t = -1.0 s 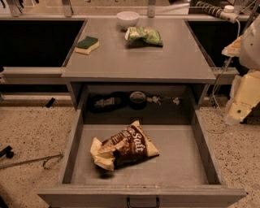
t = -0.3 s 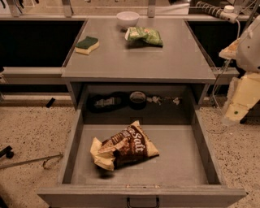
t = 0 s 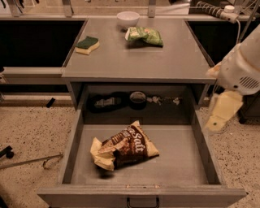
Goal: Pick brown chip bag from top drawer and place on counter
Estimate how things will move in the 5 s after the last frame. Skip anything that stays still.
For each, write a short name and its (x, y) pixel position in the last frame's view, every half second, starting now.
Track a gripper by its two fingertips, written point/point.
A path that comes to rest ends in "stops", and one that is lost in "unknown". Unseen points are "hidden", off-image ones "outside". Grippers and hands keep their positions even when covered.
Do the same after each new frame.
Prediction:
brown chip bag: (123, 146) (123, 146) (123, 146) (123, 146) (123, 146) (123, 146) (123, 146) (121, 148) (118, 151) (121, 150) (119, 136)
robot gripper: (208, 132)/(207, 73) (188, 142)/(196, 93) (173, 147)/(184, 102) (161, 150)/(171, 107) (149, 155)/(158, 115) (140, 162)/(149, 122) (131, 170)/(140, 130) (128, 164)/(136, 133) (128, 156)/(133, 139) (132, 142)/(135, 134) (131, 120)/(133, 112)

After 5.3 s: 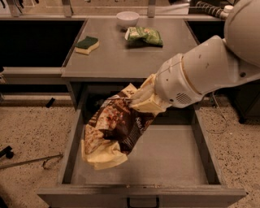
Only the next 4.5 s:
brown chip bag: (119, 126) (121, 116) (127, 87) (127, 66) (131, 58) (139, 57) (142, 57) (144, 58) (141, 60) (138, 63)
robot gripper: (130, 105)/(132, 98) (131, 96)/(133, 88) (134, 70)/(136, 63) (132, 50)/(134, 45) (137, 45)/(139, 40) (145, 46)/(147, 42) (150, 53)/(152, 48) (152, 60)/(154, 54) (147, 63)/(156, 58) (140, 68)/(160, 63)

